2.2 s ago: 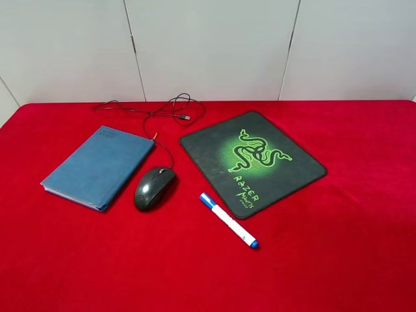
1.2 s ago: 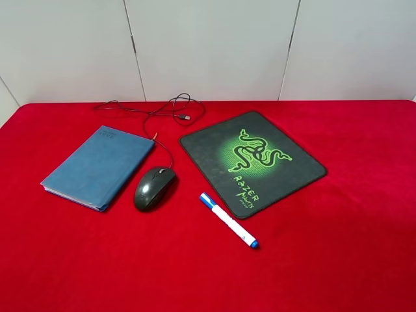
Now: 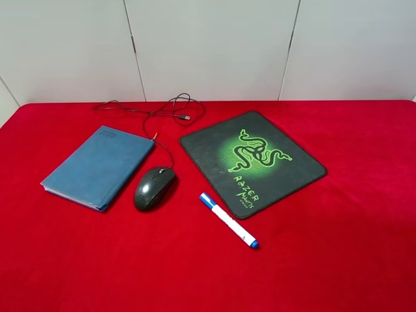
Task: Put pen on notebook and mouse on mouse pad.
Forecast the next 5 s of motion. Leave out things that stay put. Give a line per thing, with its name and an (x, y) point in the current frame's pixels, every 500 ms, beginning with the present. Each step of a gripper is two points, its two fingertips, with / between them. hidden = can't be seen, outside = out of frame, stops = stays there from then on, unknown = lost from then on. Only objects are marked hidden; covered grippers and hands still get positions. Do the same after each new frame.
left gripper: outside outside (0, 195)/(70, 189) (45, 204)/(114, 201) (111, 217)/(178, 217) (147, 223)/(212, 217) (183, 229)/(245, 218) (193, 234)/(253, 219) (196, 240)/(254, 224) (197, 244)/(254, 227) (202, 243)/(249, 227)

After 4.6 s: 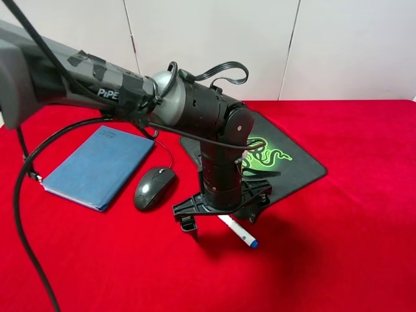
white marker pen with blue cap: (229, 220) (229, 220) (228, 222) (225, 226) (222, 229) (216, 223) (198, 203) (181, 183) (146, 169) (94, 165) (77, 164)
left gripper: (197, 242)/(253, 224) (203, 244)/(247, 229) (210, 244)/(241, 232) (217, 240)/(234, 234) (218, 240)/(229, 236) (211, 232)/(222, 229) (192, 209)/(205, 208) (174, 186)/(188, 188) (139, 170)/(153, 174) (87, 167)/(101, 171) (69, 167)/(82, 171)

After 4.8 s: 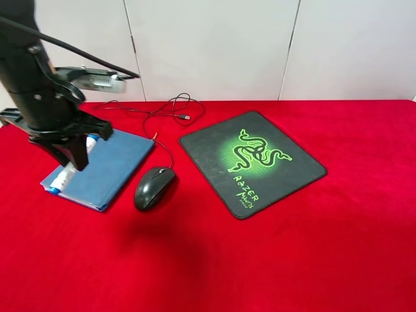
white marker pen with blue cap: (74, 164) (80, 165) (86, 166) (92, 168) stops
left gripper: (67, 167)/(81, 171) (73, 168)/(85, 172) (79, 169)/(90, 172) (83, 171)/(95, 175) (78, 170)/(96, 174) (69, 166)/(107, 174) (59, 155)/(107, 165) (30, 124)/(87, 133) (5, 105)/(52, 112) (0, 123)/(2, 127) outside

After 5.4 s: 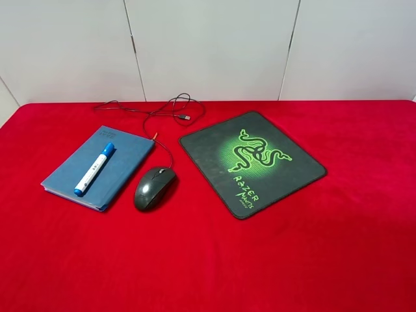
right gripper: outside outside outside outside outside outside outside (378, 129)/(389, 106) (278, 125)/(312, 104) (186, 124)/(242, 104) (161, 139)/(217, 129)

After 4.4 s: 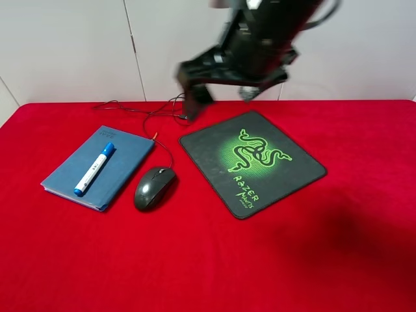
black wired mouse: (155, 189) (155, 189) (155, 189) (155, 189) (155, 189) (155, 189) (155, 189) (155, 188) (154, 183) (154, 168) (158, 147)
right gripper: (189, 122)/(245, 101) (164, 137)/(220, 126) (139, 151)/(195, 150) (119, 164)/(175, 171) (121, 170)/(174, 176) (125, 178)/(176, 181) (129, 186)/(179, 187) (136, 190)/(176, 190) (140, 186)/(171, 186) (139, 172)/(171, 171) (141, 151)/(176, 149)

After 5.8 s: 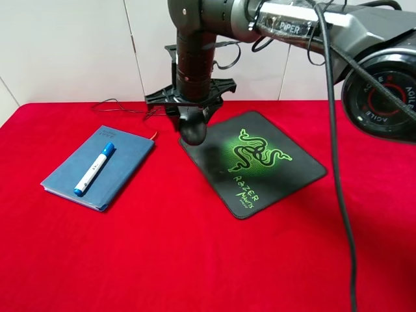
black wired mouse: (192, 125) (222, 132) (246, 142) (258, 149) (257, 154) stops
right gripper: (177, 131)/(205, 125) (210, 141)/(237, 129) (233, 152)/(257, 137) (247, 159)/(270, 143) (244, 160)/(272, 143) (241, 163)/(276, 140) (243, 136)/(282, 113) (264, 115)/(309, 92) (317, 130)/(372, 100) outside outside

